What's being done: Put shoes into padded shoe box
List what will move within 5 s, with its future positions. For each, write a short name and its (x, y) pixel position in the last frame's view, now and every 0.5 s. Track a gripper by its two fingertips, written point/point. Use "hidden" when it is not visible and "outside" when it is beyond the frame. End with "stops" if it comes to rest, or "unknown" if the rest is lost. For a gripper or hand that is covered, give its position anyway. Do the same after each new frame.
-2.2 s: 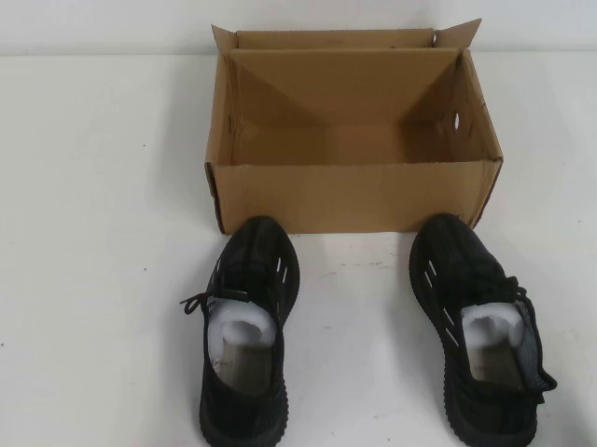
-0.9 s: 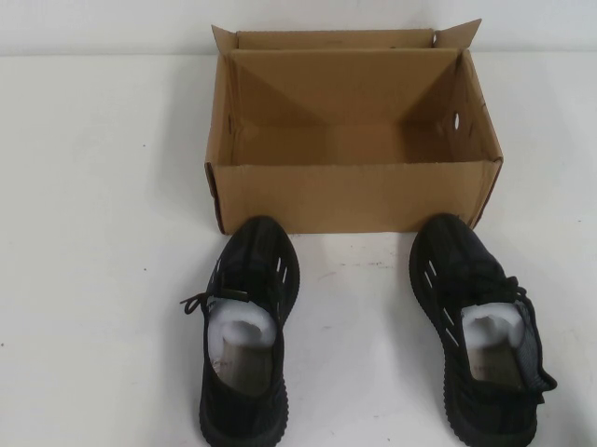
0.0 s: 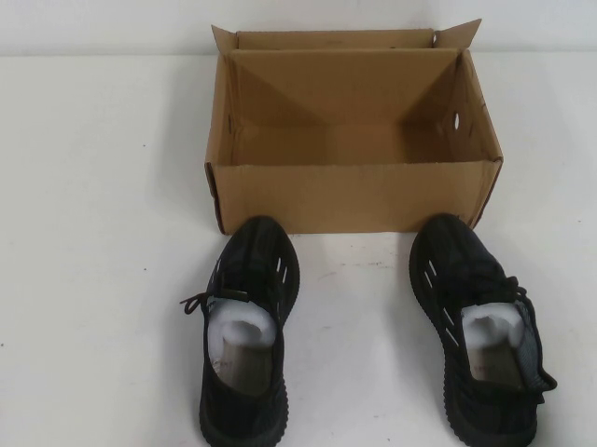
black sneaker with white stripes: (479, 332) (479, 332) (479, 332) (479, 332) (479, 332) (479, 332) (483, 339) (476, 300) (453, 227) (420, 136) (373, 91)
robot's right gripper: outside outside (513, 275)/(514, 274) (505, 293)/(507, 250) (500, 300)/(500, 268) (489, 294)/(489, 271) (507, 257)/(507, 256) (515, 234)/(515, 234) (491, 140)/(491, 140) (445, 17)/(445, 17) outside

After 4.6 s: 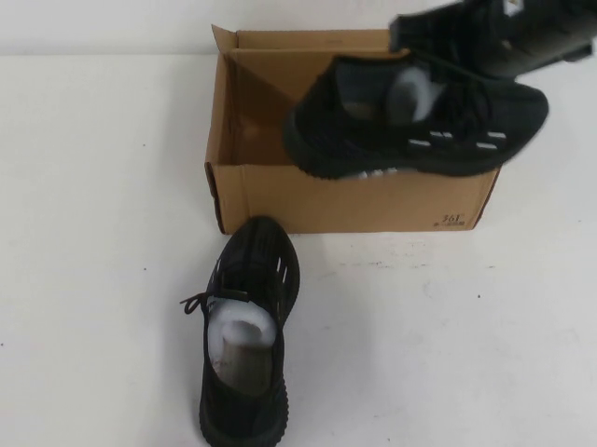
black sneaker with white stripes: (414, 119) (363, 84) (357, 93) (361, 105) (362, 114) (357, 118) (353, 123) stops
robot's right gripper: (433, 2)/(434, 2) outside outside (369, 1)/(369, 1) (349, 11)/(349, 11) (344, 16)/(344, 16) (346, 21)/(346, 21) (340, 22)/(351, 21) outside outside (516, 6)/(516, 6)

